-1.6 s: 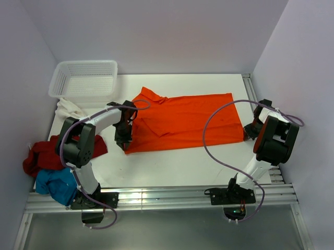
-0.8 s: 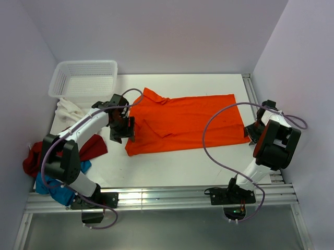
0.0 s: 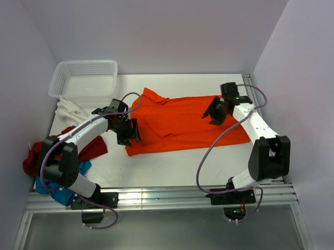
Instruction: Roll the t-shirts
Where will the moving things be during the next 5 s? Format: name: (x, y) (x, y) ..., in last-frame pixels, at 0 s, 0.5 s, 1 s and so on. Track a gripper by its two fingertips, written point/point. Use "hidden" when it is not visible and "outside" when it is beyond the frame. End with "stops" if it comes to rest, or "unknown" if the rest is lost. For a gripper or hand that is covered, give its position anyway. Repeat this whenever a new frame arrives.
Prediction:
robot's left gripper: (132, 145)/(141, 142) (131, 146)/(138, 144) (131, 149)/(135, 148) (131, 149)/(134, 148) (131, 150)/(134, 149) (130, 150)/(134, 149) (130, 151)/(133, 150) (130, 151)/(133, 150) (127, 146)/(132, 144) stops
robot's right gripper: (203, 117)/(210, 123) (167, 122)/(171, 122) (159, 132)/(164, 130) (159, 137)/(163, 134) (162, 136)/(162, 136) (163, 130)/(163, 130) (168, 125)/(168, 125) (175, 117)/(178, 117) (199, 120)/(205, 122) (229, 133)/(237, 143) (241, 138)/(245, 147)

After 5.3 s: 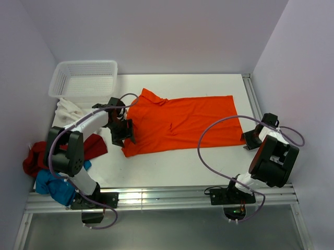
orange t-shirt: (182, 123) (182, 123) (182, 123) (182, 128) (182, 135) (182, 138) stops
robot's left gripper: (125, 147)/(135, 143) (124, 155)/(136, 147) (126, 156)/(132, 151) (125, 153)/(125, 153) (122, 161)/(122, 161) (113, 160)/(126, 153) (115, 130)/(129, 119) (127, 104)/(137, 94) (137, 102)/(141, 98) (140, 103)/(143, 100) (142, 103)/(144, 101)
robot's right gripper: (242, 140)/(244, 147) (244, 141)/(244, 141) (244, 141)/(244, 141) (245, 148)/(245, 148) (246, 162)/(246, 162) (248, 157)/(252, 166) (243, 135)/(251, 149) (239, 125)/(244, 133) (240, 119)/(243, 125) stops

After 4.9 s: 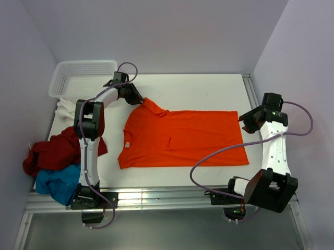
robot's left gripper: (142, 103)/(144, 101) (144, 103)/(144, 103) (143, 104)/(143, 104) (143, 101)/(143, 101) (143, 103)/(143, 103) (143, 104)/(143, 104) (144, 106)/(144, 106) (143, 102)/(143, 102) (142, 104)/(142, 104) (139, 109)/(139, 109) (137, 119)/(137, 119)
robot's right gripper: (240, 121)/(243, 127) (239, 121)/(243, 127) (237, 121)/(240, 127) (237, 113)/(240, 118) (235, 109)/(238, 115) (235, 110)/(237, 115) (236, 112)/(236, 112) (235, 113)/(235, 113) (238, 110)/(238, 110) (238, 116)/(238, 116) (240, 117)/(240, 117)

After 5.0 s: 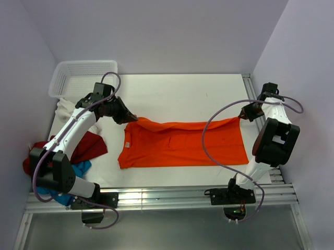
robot's left gripper: (137, 119)/(137, 119) (135, 125)/(135, 125) (135, 132)/(135, 132) (137, 139)/(137, 139) (139, 144)/(139, 144) stops
robot's right gripper: (240, 117)/(240, 117) (240, 122)/(240, 122) (242, 126)/(242, 126) (242, 129)/(242, 129) (242, 131)/(242, 131) (244, 137)/(244, 137) (244, 131)/(247, 136) (241, 128)/(245, 134) (241, 125)/(245, 130) (238, 126)/(242, 130) (242, 128)/(242, 128)

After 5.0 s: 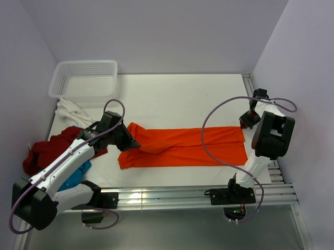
robot's left gripper: (140, 145)/(140, 145) (140, 145)/(140, 145) (140, 145)/(140, 145) (142, 144)/(142, 144) (144, 140)/(144, 140) (145, 124)/(145, 124) (148, 121)/(148, 121) (149, 121)/(149, 121) stops
robot's right gripper: (242, 128)/(242, 128) (244, 127)/(247, 130) (211, 122)/(217, 128) (173, 151)/(179, 155) (158, 153)/(163, 156) (157, 149)/(162, 151) (158, 146)/(162, 148) (158, 147)/(164, 149) (157, 146)/(163, 148) stops

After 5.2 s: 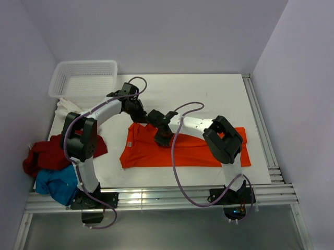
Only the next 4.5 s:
robot's left gripper: (150, 123)/(150, 123) (150, 124)/(150, 124) (148, 125)/(148, 125) (150, 130)/(150, 130) (146, 139)/(146, 139) (146, 147)/(146, 147) (145, 159)/(145, 159) (146, 162)/(146, 162) (146, 164)/(146, 164) (147, 169)/(151, 166)
robot's right gripper: (160, 145)/(161, 145) (162, 146)/(162, 146) (162, 147)/(162, 147) (167, 153)/(167, 153) (168, 154)/(168, 154) (170, 156)/(170, 156) (172, 155)/(172, 155) (172, 156)/(172, 156) stops

